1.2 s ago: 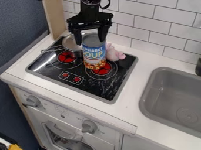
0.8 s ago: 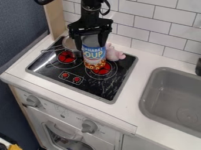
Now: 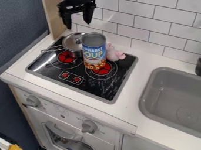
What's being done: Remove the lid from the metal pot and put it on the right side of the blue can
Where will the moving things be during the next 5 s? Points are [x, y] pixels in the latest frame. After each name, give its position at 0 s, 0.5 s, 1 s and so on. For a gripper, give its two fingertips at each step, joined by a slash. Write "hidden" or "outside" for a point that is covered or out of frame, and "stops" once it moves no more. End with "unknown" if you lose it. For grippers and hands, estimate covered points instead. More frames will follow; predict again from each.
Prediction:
round metal lid: [77, 42] [77, 42] [77, 42] [77, 42] [77, 42] [76, 40] [73, 28] [76, 20] [110, 22] [126, 51] [131, 70]
black robot gripper: [69, 29]/[88, 24] [72, 32]/[89, 28] [73, 39]/[87, 35] [74, 42]/[85, 39] [76, 42]/[81, 41] [75, 40]/[81, 39] [71, 29]/[77, 27] [74, 21]/[81, 19] [106, 23]/[114, 22] [122, 52]/[130, 51] [127, 73]/[134, 72]

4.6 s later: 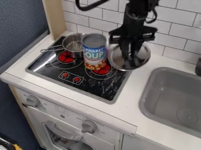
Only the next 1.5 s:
round metal lid: [130, 57] [131, 71] [130, 74] [130, 76]
black robot gripper: [125, 58]/[133, 57] [126, 73]/[134, 72] [124, 75]/[134, 75] [122, 76]/[134, 78]

